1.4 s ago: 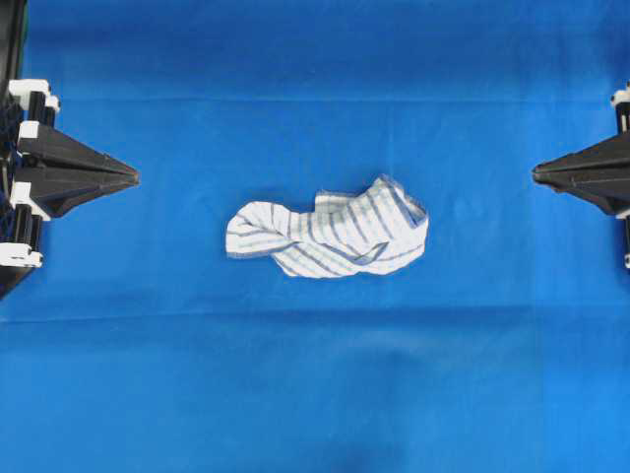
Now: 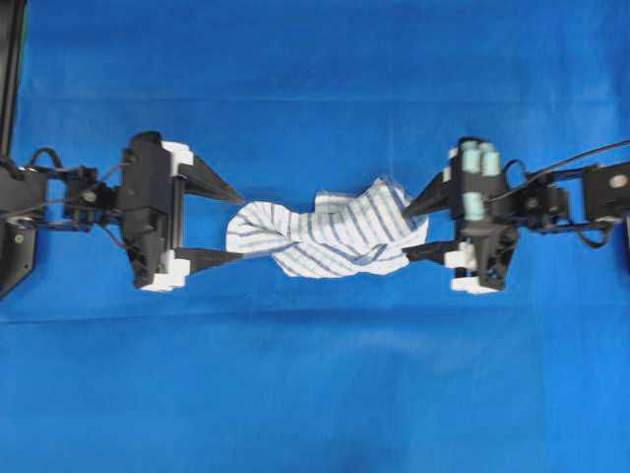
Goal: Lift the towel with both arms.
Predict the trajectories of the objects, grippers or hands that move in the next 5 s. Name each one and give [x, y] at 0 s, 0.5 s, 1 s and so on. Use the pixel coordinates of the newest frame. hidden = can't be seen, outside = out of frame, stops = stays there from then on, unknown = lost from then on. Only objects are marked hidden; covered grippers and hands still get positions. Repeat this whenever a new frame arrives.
white towel with blue stripes: [333, 233] [333, 223] [334, 214] [335, 204] [326, 134] [324, 113] [313, 177] [291, 225] stops
robot's left gripper: [230, 225] [268, 238] [271, 234] [266, 204] [218, 140] [198, 103] [198, 107] [245, 180] [250, 236] [242, 263] [241, 266]
robot's right gripper: [418, 231] [403, 240] [396, 236] [403, 197] [428, 121] [444, 78] [438, 74] [419, 132] [394, 208] [386, 245] [373, 253]

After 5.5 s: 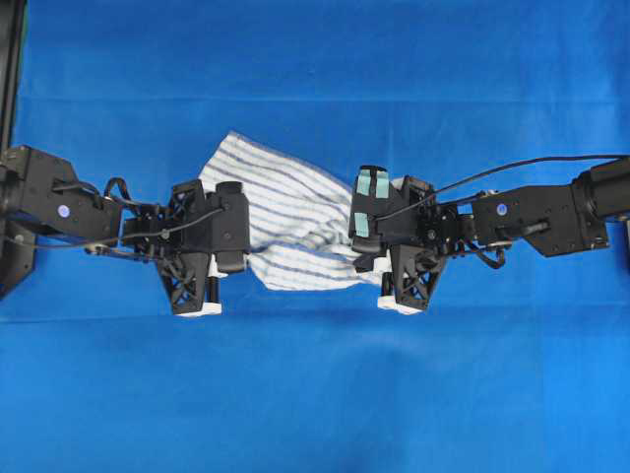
white towel with blue stripes: [291, 219] [294, 178] [297, 138] [302, 101] [315, 79] [306, 144] [303, 176] stops
robot's left gripper: [237, 265] [237, 252] [216, 186] [193, 78] [208, 52] [212, 42] [218, 62] [246, 150] [251, 194] [253, 222] [249, 226]
robot's right gripper: [369, 253] [378, 224] [407, 154] [450, 77] [471, 59] [481, 40] [478, 46] [430, 148] [415, 195] [398, 206] [392, 204]

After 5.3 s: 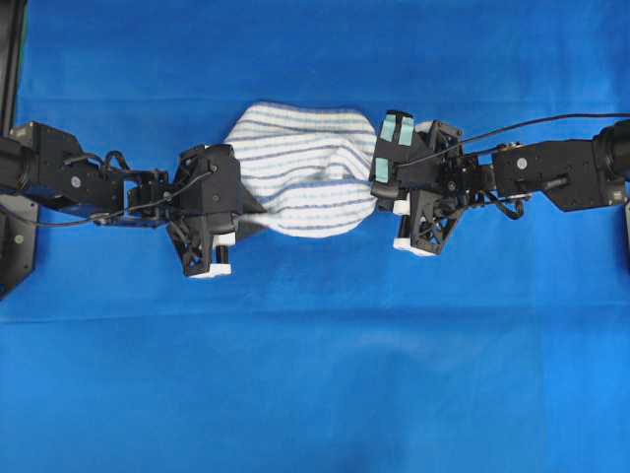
white towel with blue stripes: [303, 172] [296, 176] [290, 179] [272, 158] [237, 98] [251, 125] [302, 216] [305, 223] stops
robot's left gripper: [246, 225] [246, 225] [259, 192] [233, 136] [176, 41] [160, 29] [157, 34] [215, 144] [235, 217] [246, 248] [250, 252]
robot's right gripper: [392, 200] [389, 198] [396, 150] [433, 76] outside outside [485, 6] [423, 101] [389, 184] [370, 225] [369, 220]

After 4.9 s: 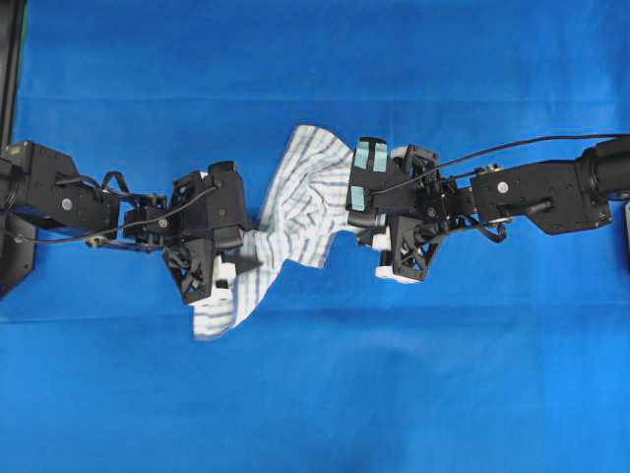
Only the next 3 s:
white towel with blue stripes: [301, 223] [296, 224] [303, 201] [315, 139] [308, 86] [298, 132] [291, 205]
robot's left gripper: [250, 252] [250, 251] [257, 230] [231, 144] [196, 79] [161, 67] [174, 95]
robot's right gripper: [369, 222] [369, 213] [391, 161] [440, 60] [470, 14] [468, 16] [463, 26]

